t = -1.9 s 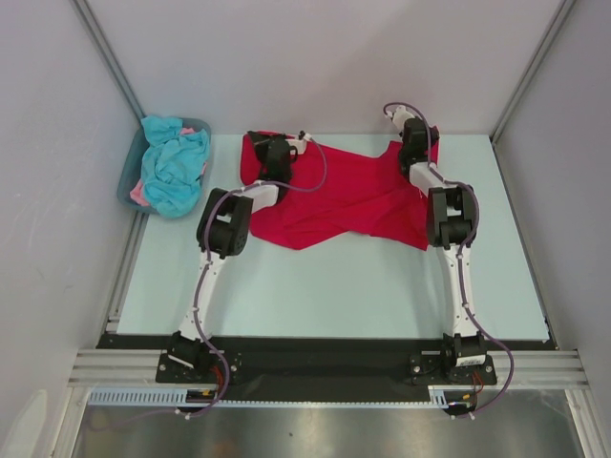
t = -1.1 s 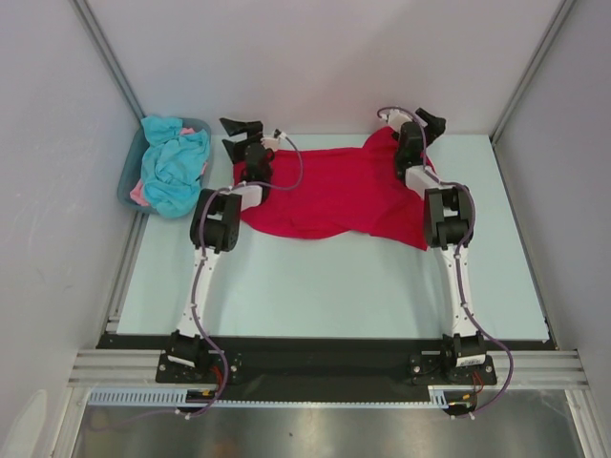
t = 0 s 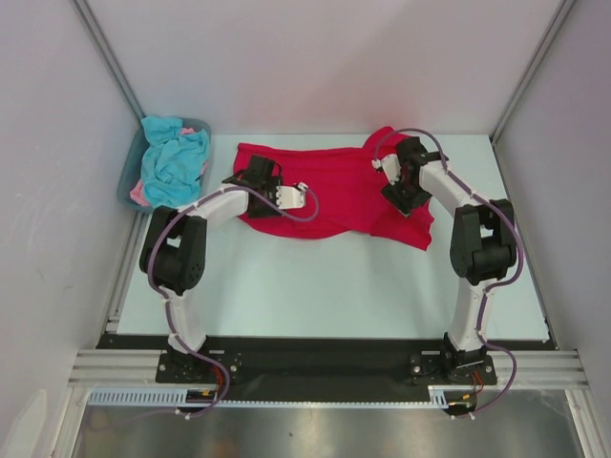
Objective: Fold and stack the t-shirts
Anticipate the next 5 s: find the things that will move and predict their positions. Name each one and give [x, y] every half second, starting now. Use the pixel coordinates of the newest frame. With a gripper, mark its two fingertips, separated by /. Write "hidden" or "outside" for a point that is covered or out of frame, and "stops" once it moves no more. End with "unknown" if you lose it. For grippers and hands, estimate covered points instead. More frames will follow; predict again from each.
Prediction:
robot's left gripper: [259, 190]/[260, 210] [265, 186]/[261, 202] [263, 198]/[258, 209] [261, 205]/[257, 212] [257, 210]/[257, 210] [251, 199]/[251, 199] [237, 222]/[237, 222] [233, 232]/[233, 232] [235, 235]/[235, 235] stops
robot's right gripper: [407, 217]/[420, 205] [407, 218]/[421, 206] [407, 220]/[420, 208] [408, 223]/[421, 211] [407, 223]/[420, 210] [408, 230]/[421, 216] [410, 243]/[421, 227] [410, 250]/[419, 234] [404, 245]/[411, 233] [410, 234]/[410, 234] [418, 175]/[418, 175]

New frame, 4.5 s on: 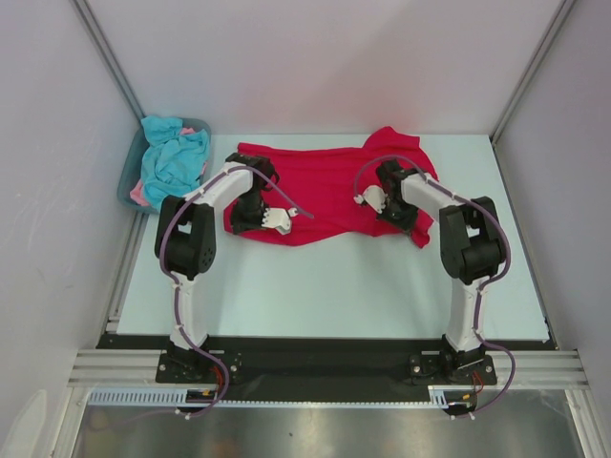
robot's left gripper: [237, 234]/[237, 234] [239, 234]/[239, 234] [243, 235]/[243, 235] [243, 236]/[243, 236] [253, 237]/[253, 241] [266, 239]/[266, 244] [270, 224]/[270, 228] [267, 224]/[266, 229] [262, 227]/[262, 231] [259, 237]/[259, 239] [259, 235]/[259, 235]
robot's right gripper: [409, 232]/[409, 232] [420, 173]/[420, 173] [423, 181]/[426, 175] [410, 187]/[422, 172] [411, 228]/[421, 214] [412, 225]/[422, 212] [413, 225]/[423, 212] [413, 225]/[423, 211] [414, 223]/[424, 210] [415, 222]/[425, 209] [423, 222]/[432, 210]

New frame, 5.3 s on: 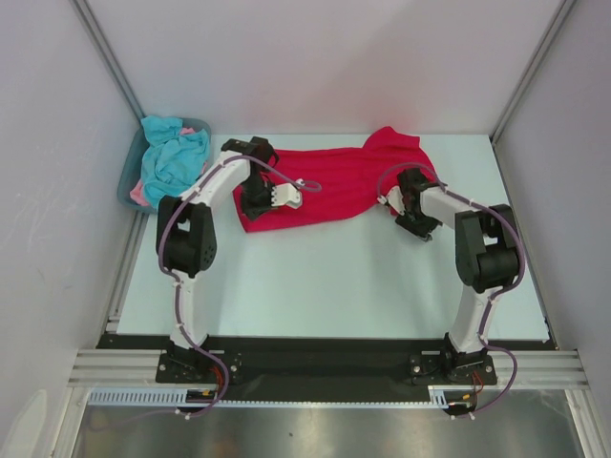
robot's left gripper: [254, 221]/[254, 221] [251, 218]/[251, 218] [253, 219]/[253, 222] [263, 241]/[262, 245] [266, 232]/[265, 236] [266, 232]/[265, 235] [265, 231]/[265, 232] [266, 226]/[266, 226] [256, 203]/[256, 203] [245, 224]/[245, 224] [246, 214]/[246, 214]
robot's right gripper: [430, 237]/[439, 224] [424, 215]/[431, 202] [415, 214]/[423, 201] [423, 213]/[431, 200] [426, 213]/[434, 200] [426, 212]/[435, 199] [427, 212]/[435, 199] [428, 212]/[436, 199] [427, 213]/[435, 200] [433, 225]/[441, 210] [431, 216]/[437, 202]

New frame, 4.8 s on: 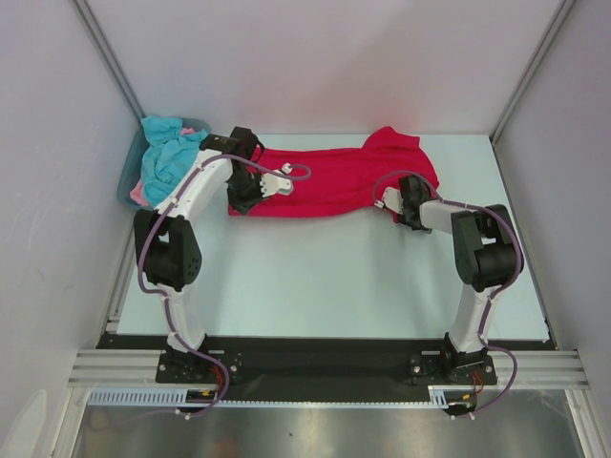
red t-shirt: [335, 179] [335, 179] [337, 183] [339, 187] [342, 190] [342, 193] [343, 195] stops
robot's left gripper: [246, 214]/[246, 214] [245, 214]/[245, 214] [242, 215]/[242, 215] [236, 220]/[236, 220] [229, 228]/[229, 228] [229, 228]/[229, 228] [227, 224]/[227, 224] stops
robot's right gripper: [433, 222]/[439, 208] [432, 206]/[433, 205] [438, 193]/[438, 193] [453, 201]/[453, 201] [456, 222]/[456, 222] [454, 234]/[455, 234] [455, 237]/[456, 233] [452, 238]/[456, 229] [448, 250]/[452, 237] [439, 255]/[441, 242] [437, 237]/[438, 231]

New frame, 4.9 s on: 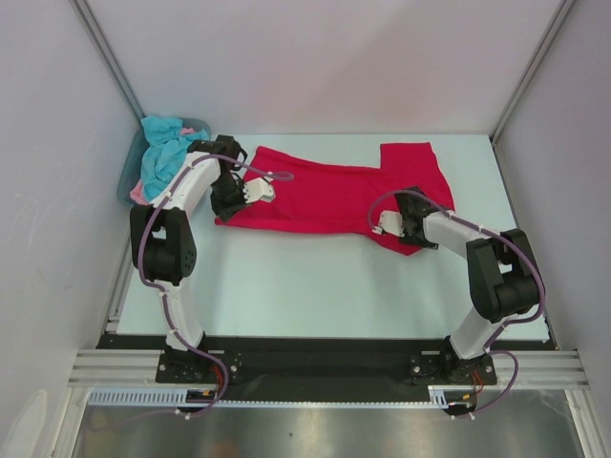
red t-shirt: [345, 198] [345, 198] [343, 200] [342, 207] [341, 210] [344, 216] stops
robot's left gripper: [227, 222]/[227, 222] [227, 222]/[227, 222] [224, 229]/[224, 229] [217, 240]/[217, 240] [220, 243]/[220, 243] [225, 246]/[225, 246] [226, 252]/[226, 252] [231, 204]/[229, 211] [248, 202]/[248, 202] [252, 180]/[252, 180] [256, 177]/[256, 177]
robot's right gripper: [437, 241]/[439, 229] [438, 234]/[438, 234] [436, 230]/[436, 230] [440, 260]/[440, 260] [440, 258]/[440, 258] [453, 285]/[453, 285] [453, 290]/[450, 285] [429, 240]/[428, 223] [426, 195]/[426, 195] [425, 194]/[425, 194] [429, 189]/[429, 189]

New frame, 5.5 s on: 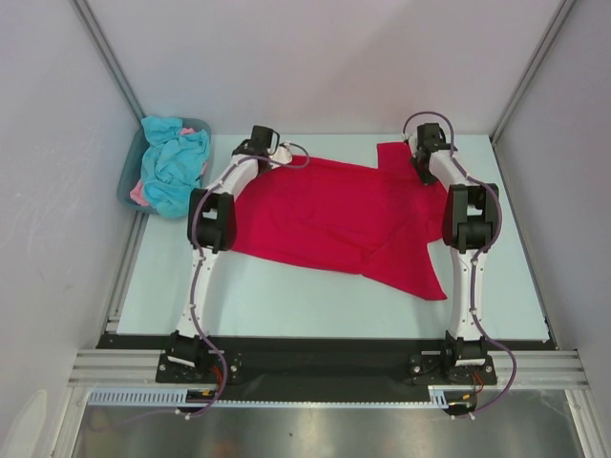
red t-shirt: [347, 216] [353, 209] [353, 209] [353, 209] [353, 209] [353, 209] [346, 210] [334, 216] stops
robot's left gripper: [243, 169]/[243, 169] [206, 175]/[206, 175] [211, 170]/[211, 170] [258, 173]/[258, 174] [251, 215]/[251, 215] [252, 233]/[252, 233] [235, 245]/[235, 245] [221, 258]/[221, 258] [234, 202]/[237, 207] [246, 200]/[246, 200] [246, 185]/[246, 185]
robot's right gripper: [434, 182]/[434, 182] [440, 176]/[446, 173] [410, 170]/[432, 157] [434, 162]/[434, 162] [461, 173]/[461, 173] [460, 173]/[460, 173] [459, 168]/[459, 168] [457, 170]/[457, 170] [425, 209]/[430, 206] [436, 203]/[436, 203] [432, 186]/[432, 186]

